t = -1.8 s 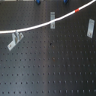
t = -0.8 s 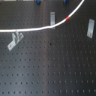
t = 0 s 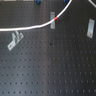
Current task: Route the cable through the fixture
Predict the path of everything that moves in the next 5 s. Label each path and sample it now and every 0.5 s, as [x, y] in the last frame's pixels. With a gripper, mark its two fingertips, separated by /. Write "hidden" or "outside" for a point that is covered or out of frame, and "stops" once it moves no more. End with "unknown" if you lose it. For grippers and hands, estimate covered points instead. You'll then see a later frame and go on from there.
white cable with red band: [40, 26] [44, 23] [51, 29] [49, 29] [47, 29] [46, 29] [49, 29] stops
robot gripper: outside outside [94, 9]/[94, 5] [92, 14]/[92, 11] [90, 19]/[90, 16] [86, 19]/[86, 16] [86, 20]/[86, 17] [86, 22]/[86, 19] [86, 24]/[86, 21] [86, 25]/[86, 22] [85, 25]/[85, 22]

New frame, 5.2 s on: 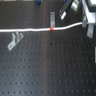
white cable with red band: [48, 29] [48, 30] [48, 30] [48, 29] [48, 27] [49, 25] [49, 24] [49, 25] [49, 26] [49, 29] [48, 29]
robot gripper: [84, 27]/[84, 24] [80, 29]/[80, 26] [77, 32]/[77, 29] [78, 29]/[78, 26] [82, 23]/[82, 20] [86, 18]/[86, 14] [88, 15]/[88, 12] [88, 17]/[88, 15] [87, 21]/[87, 18] [86, 26]/[86, 23] [87, 29]/[86, 26]

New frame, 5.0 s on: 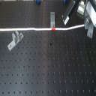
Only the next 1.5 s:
robot gripper: [87, 29]/[86, 26] [85, 31]/[85, 28] [82, 32]/[82, 29] [79, 31]/[79, 28]

